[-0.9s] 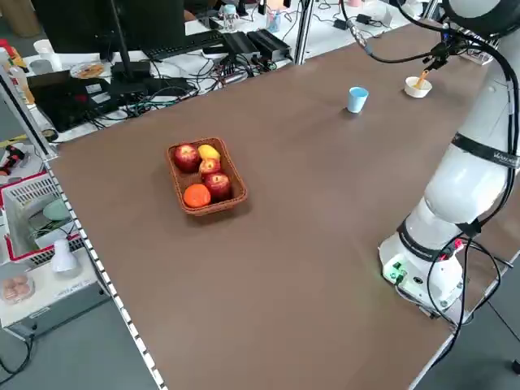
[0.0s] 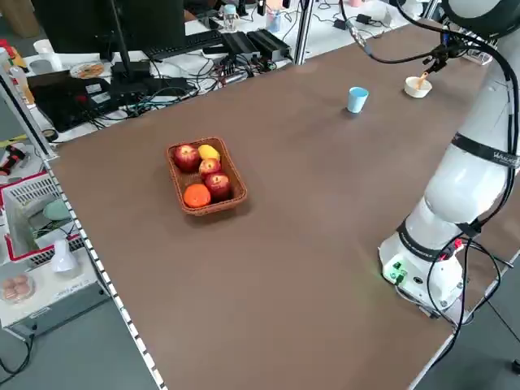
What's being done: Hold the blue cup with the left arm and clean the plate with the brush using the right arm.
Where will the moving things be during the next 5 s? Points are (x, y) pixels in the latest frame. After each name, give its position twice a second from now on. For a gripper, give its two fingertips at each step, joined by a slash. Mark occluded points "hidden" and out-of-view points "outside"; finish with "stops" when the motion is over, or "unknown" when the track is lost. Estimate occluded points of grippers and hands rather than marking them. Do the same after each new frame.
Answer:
right gripper: (425, 71)/(429, 73) (425, 71)/(429, 73) (425, 66)/(430, 70) (426, 61)/(430, 67) (426, 59)/(431, 65) (427, 58)/(432, 64) (428, 55)/(434, 63) (429, 52)/(436, 59) (431, 46)/(440, 54) (437, 38)/(446, 45) (442, 29)/(451, 36)

